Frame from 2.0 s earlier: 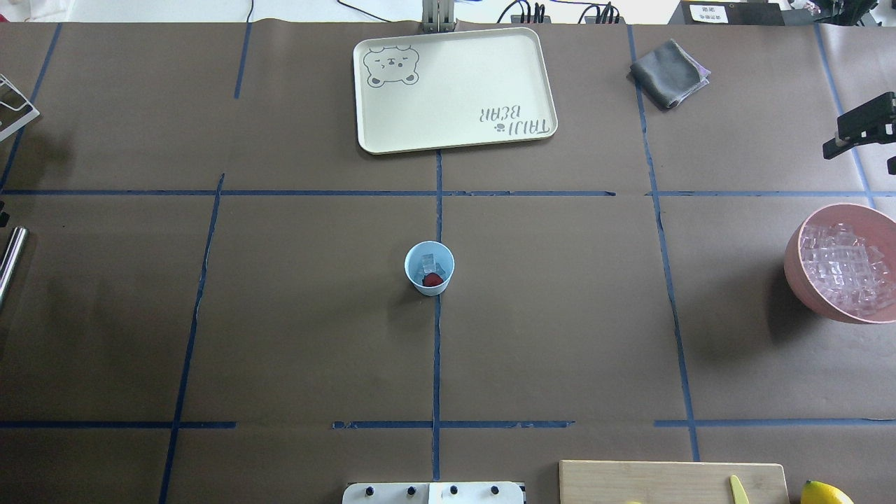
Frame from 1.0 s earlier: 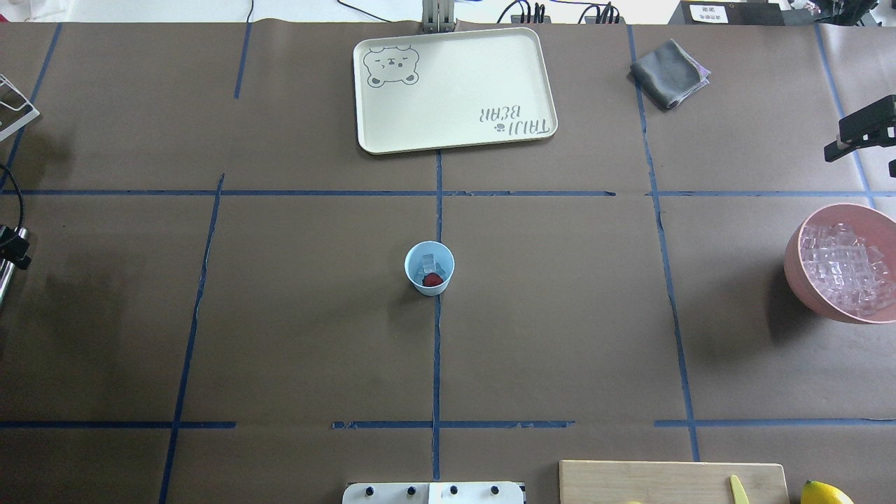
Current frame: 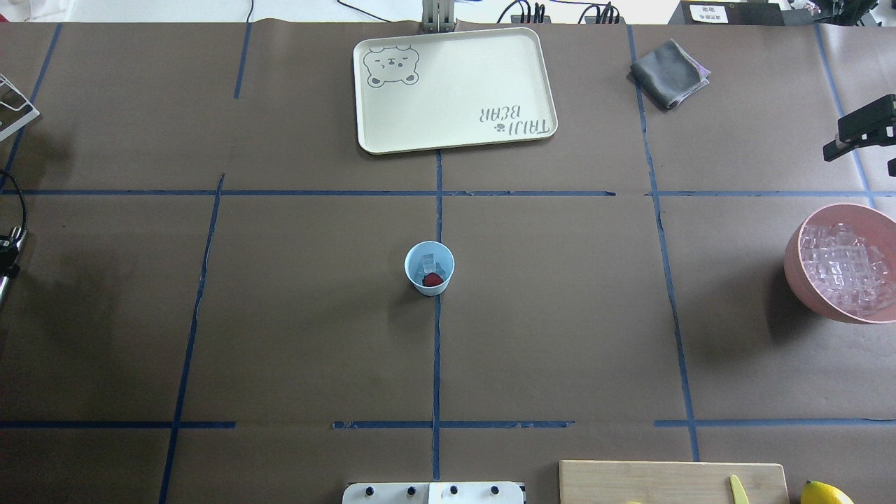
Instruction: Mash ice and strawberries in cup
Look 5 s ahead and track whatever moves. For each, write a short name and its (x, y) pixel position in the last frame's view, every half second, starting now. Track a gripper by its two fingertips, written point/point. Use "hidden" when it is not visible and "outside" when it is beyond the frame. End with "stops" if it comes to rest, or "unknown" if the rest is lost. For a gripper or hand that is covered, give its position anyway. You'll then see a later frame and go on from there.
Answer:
steel muddler with black tip: (1, 287) (19, 277) (75, 232) (200, 214) (347, 213) (395, 217) (419, 222) (432, 227) (436, 233) (439, 238) (413, 228)
robot's left gripper: (1, 275)/(17, 276) (17, 266)/(33, 267) (76, 218)/(90, 220) (192, 195)/(205, 200) (349, 193)/(363, 203) (417, 199)/(433, 211) (421, 199)/(438, 210) (430, 206)/(447, 217) (436, 223)/(452, 234) (438, 230)/(453, 240) (447, 226)/(462, 238)

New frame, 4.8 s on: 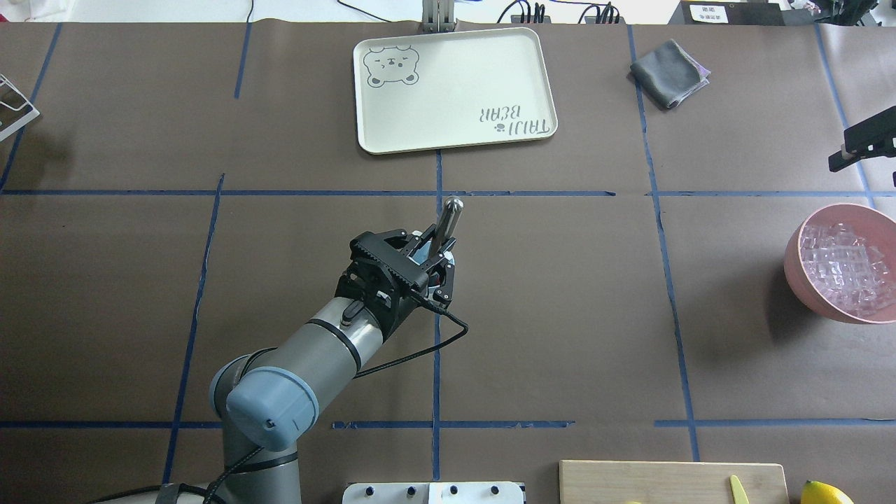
steel muddler with black tip: (441, 241) (384, 215) (327, 189) (248, 171) (103, 194) (16, 227) (0, 251) (0, 265) (0, 271) (0, 273) (3, 282)
robot's left gripper: (438, 230)/(453, 241) (452, 214)/(468, 228) (390, 169)/(406, 182) (244, 147)/(260, 157) (100, 175)/(117, 183) (7, 217)/(27, 222) outside/(9, 256) outside/(14, 261) outside/(10, 265) outside/(11, 266) outside/(39, 261)
robot's right gripper: (832, 166)/(892, 181) (833, 166)/(893, 180) (838, 162)/outside (845, 163)/outside (849, 168)/outside stops

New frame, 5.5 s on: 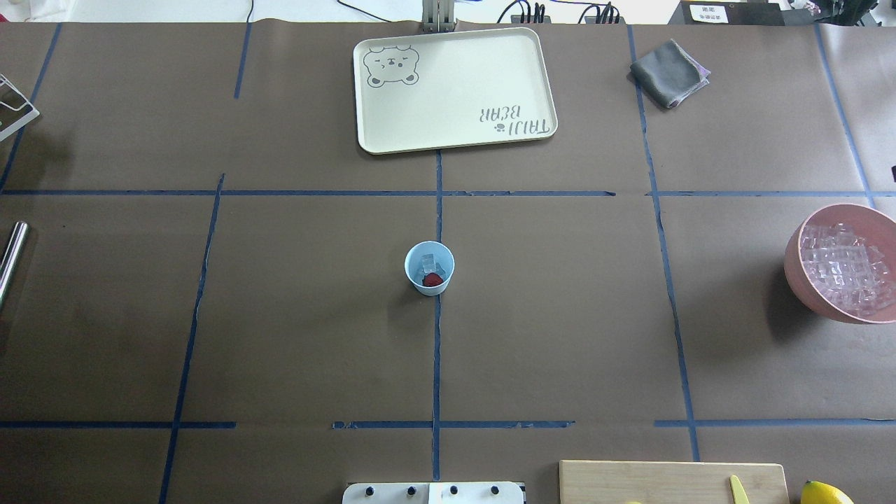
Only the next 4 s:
robot's right gripper: (895, 177)/outside outside outside outside outside outside stops

